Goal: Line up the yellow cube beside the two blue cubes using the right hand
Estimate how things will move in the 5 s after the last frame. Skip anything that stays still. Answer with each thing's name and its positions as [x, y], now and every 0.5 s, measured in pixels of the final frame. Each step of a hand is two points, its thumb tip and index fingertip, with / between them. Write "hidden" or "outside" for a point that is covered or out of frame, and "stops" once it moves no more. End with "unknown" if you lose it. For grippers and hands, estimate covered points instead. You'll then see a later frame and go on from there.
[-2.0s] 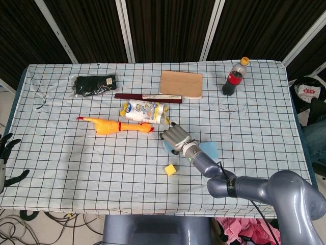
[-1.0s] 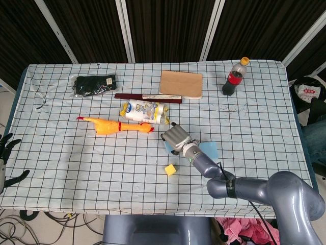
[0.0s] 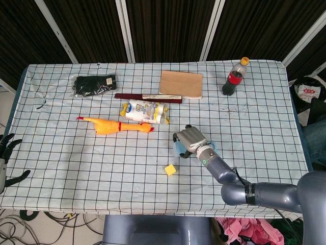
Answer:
small blue cube: [182, 148] [186, 152] [189, 154] [188, 154] [188, 154] [188, 154] [188, 154] [188, 154] [188, 154] hidden hidden
right robot hand: [180, 155]/[175, 141] [185, 158]/[180, 145] [188, 160]/[183, 147] [187, 162]/[182, 149] [187, 162]/[182, 149] [187, 162]/[182, 149] [188, 160]/[182, 148] [189, 160]/[181, 145] [189, 160]/[180, 145] [184, 164]/[173, 146] [176, 173]/[163, 155]

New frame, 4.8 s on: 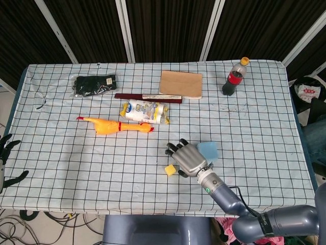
yellow cube: [170, 170] hidden hidden [170, 170] [170, 170] [170, 170] [170, 162] [169, 157] [172, 156] [176, 155] [179, 153]
right robot hand: [179, 171]/[166, 153] [173, 176]/[159, 159] [169, 178]/[156, 162] [170, 175]/[157, 161] [172, 176]/[160, 162] [172, 175]/[162, 163] [173, 167]/[164, 154] [171, 162]/[164, 150] [174, 161]/[166, 148] [178, 160]/[170, 147] [181, 158]/[174, 145]

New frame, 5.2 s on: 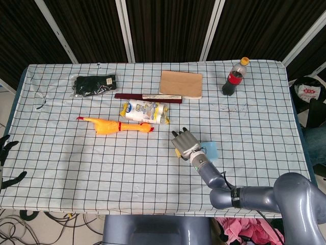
right robot hand: [182, 157]/[175, 144] [182, 159]/[174, 147] [182, 160]/[175, 148] [183, 160]/[176, 148] [183, 160]/[175, 147] [184, 160]/[175, 146] [182, 166]/[170, 154] [179, 175]/[165, 162] [171, 180]/[159, 168] [168, 179]/[158, 168] [168, 179]/[158, 168]

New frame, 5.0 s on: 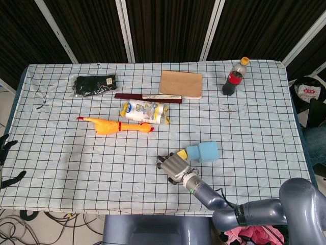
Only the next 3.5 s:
right robot hand: [168, 179]/[158, 168] [171, 176]/[162, 165] [174, 172]/[166, 161] [177, 168]/[169, 157] [178, 165]/[170, 152] [205, 147]/[197, 128] [250, 157]/[248, 135] [266, 174]/[267, 152]

